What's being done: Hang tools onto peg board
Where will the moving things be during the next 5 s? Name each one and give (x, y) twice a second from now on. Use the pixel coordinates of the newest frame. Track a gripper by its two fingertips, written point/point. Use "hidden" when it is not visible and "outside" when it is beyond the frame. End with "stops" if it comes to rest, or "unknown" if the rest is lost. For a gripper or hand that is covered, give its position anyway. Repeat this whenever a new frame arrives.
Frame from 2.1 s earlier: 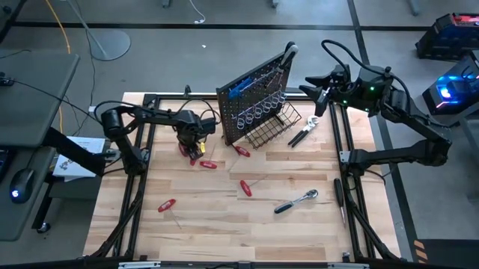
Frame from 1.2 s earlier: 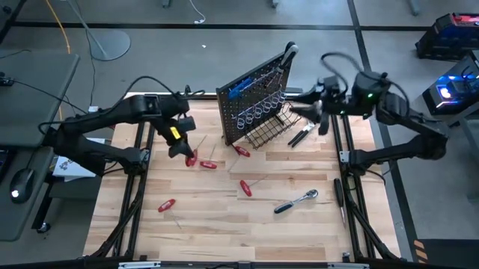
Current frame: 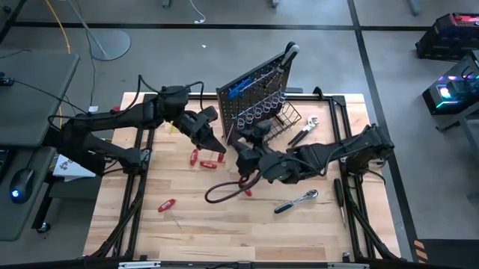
red T-handle hex key: (222, 152) (225, 152) (225, 150) (237, 138) (249, 126) (254, 118) (248, 118) (245, 119) (245, 120) (249, 120) (251, 122)
robot's left gripper: (225, 152)/(225, 152) (227, 151)/(227, 151) (228, 150)/(228, 150) (227, 129)/(227, 129) (213, 141)/(213, 141) (211, 135)/(211, 135) (211, 134)/(211, 134) (210, 131)/(210, 131) (209, 131)/(209, 131) (206, 134)/(206, 134) (205, 135)/(205, 136)
robot's right gripper: (233, 140)/(236, 129) (228, 140)/(230, 131) (226, 135)/(226, 133) (237, 135)/(237, 135) (245, 138)/(245, 138) (245, 113)/(245, 113) (242, 115)/(242, 115) (242, 119)/(242, 119) (237, 123)/(243, 119) (244, 124)/(251, 118) (248, 123)/(254, 115)

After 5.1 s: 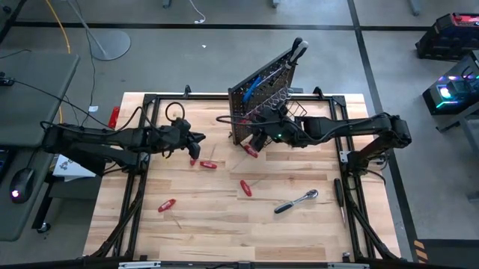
robot's left gripper: (204, 135)/(205, 136) (199, 144)/(202, 147) (206, 153)/(211, 161) (207, 153)/(215, 159) (211, 157)/(211, 157) (218, 172)/(218, 172) (220, 178)/(220, 178) (242, 182)/(242, 182) (252, 182)/(253, 189) (232, 185)/(233, 191) (223, 187)/(223, 187)
robot's right gripper: (249, 124)/(255, 116) (262, 123)/(268, 114) (269, 128)/(275, 120) (276, 130)/(282, 122) (282, 131)/(289, 123) (279, 157)/(281, 146) (276, 171)/(281, 162) (289, 178)/(296, 173) (291, 183)/(299, 178) stops

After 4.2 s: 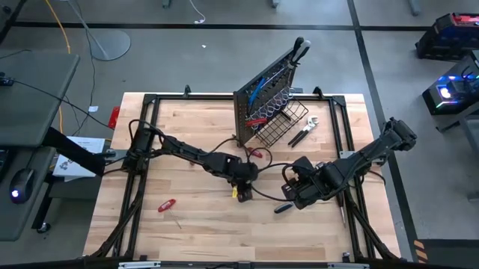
red T-handle hex key: hidden hidden hidden (199, 187) (199, 187) (202, 186) (208, 184) (214, 183) (228, 174) (227, 167) (227, 160)
robot's left gripper: (246, 181)/(248, 189) (226, 186)/(226, 189) (226, 187)/(226, 187) (214, 178)/(214, 178) (199, 185)/(199, 189) (199, 181)/(198, 190) (197, 185)/(197, 185) (215, 183)/(215, 183) (230, 171)/(230, 171) (230, 164)/(230, 164) (233, 153)/(233, 153)
robot's right gripper: (291, 182)/(299, 177) (292, 181)/(300, 176) (292, 179)/(300, 174) (292, 179)/(300, 174) (292, 178)/(300, 173) (291, 177)/(299, 172) (291, 177)/(299, 172) (286, 179)/(293, 173) (249, 169)/(253, 160) (247, 153)/(248, 142) (237, 149)/(236, 140)

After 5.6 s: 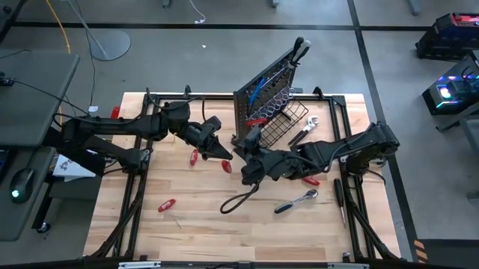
red T-handle hex key: (225, 163) (224, 161) (234, 150) (247, 155) (250, 148) (240, 121) (232, 103) (229, 98) (227, 97) stops
robot's left gripper: (231, 159)/(231, 159) (232, 158)/(232, 158) (225, 126)/(225, 126) (219, 150)/(219, 150) (225, 168)/(225, 168) (227, 144)/(226, 150) (228, 113)/(225, 123) (222, 93)/(220, 102) (223, 95)/(220, 105) (222, 93)/(219, 103) (223, 90)/(222, 97)
robot's right gripper: (234, 148)/(232, 142) (231, 145)/(231, 145) (243, 153)/(243, 153) (256, 165)/(256, 165) (249, 164)/(249, 164) (244, 135)/(244, 135) (237, 108)/(237, 108) (236, 106)/(236, 106) (233, 106)/(233, 106) stops

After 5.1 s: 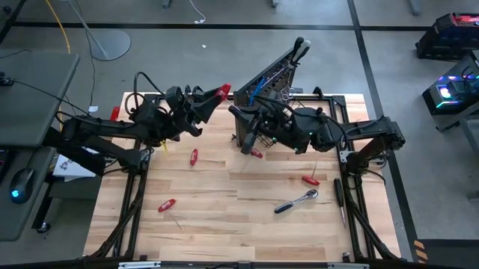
red T-handle hex key: (225, 96) (224, 97) (224, 97) (223, 98) (222, 98) (223, 100) (230, 120) (239, 137) (241, 137) (237, 135) (237, 134)
robot's left gripper: (222, 89)/(221, 95) (221, 92)/(221, 94) (223, 91)/(221, 98) (224, 91)/(221, 100) (222, 92)/(220, 97) (223, 94)/(222, 96) (230, 117)/(229, 120) (240, 133)/(240, 136) stops
robot's right gripper: (231, 107)/(231, 107) (231, 107)/(231, 107) (230, 107)/(230, 107) (228, 106)/(228, 106) (228, 105)/(228, 105) (230, 107)/(230, 106) (249, 127)/(253, 118) (243, 138)/(246, 128) (241, 143)/(243, 133) stops

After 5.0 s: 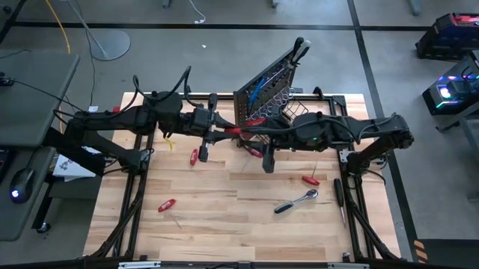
red T-handle hex key: (237, 134) (237, 134) (238, 134) (248, 137) (272, 145) (289, 148) (295, 123) (284, 96) (278, 96) (277, 98) (275, 103)
robot's left gripper: (241, 130)/(240, 134) (241, 131)/(240, 134) (241, 131)/(241, 134) (242, 125)/(241, 136) (229, 130)/(229, 142) (224, 144)/(224, 149) (219, 114)/(222, 119) (235, 110)/(238, 114) (224, 106)/(227, 109) (219, 104)/(222, 107) (219, 105)/(222, 108)
robot's right gripper: (241, 141)/(243, 131) (237, 142)/(239, 134) (237, 137)/(238, 136) (237, 137)/(237, 137) (261, 145)/(261, 145) (294, 159)/(294, 159) (292, 123)/(292, 123) (281, 94)/(281, 94) (275, 98)/(275, 98) (273, 98)/(273, 98) (271, 106)/(271, 106)

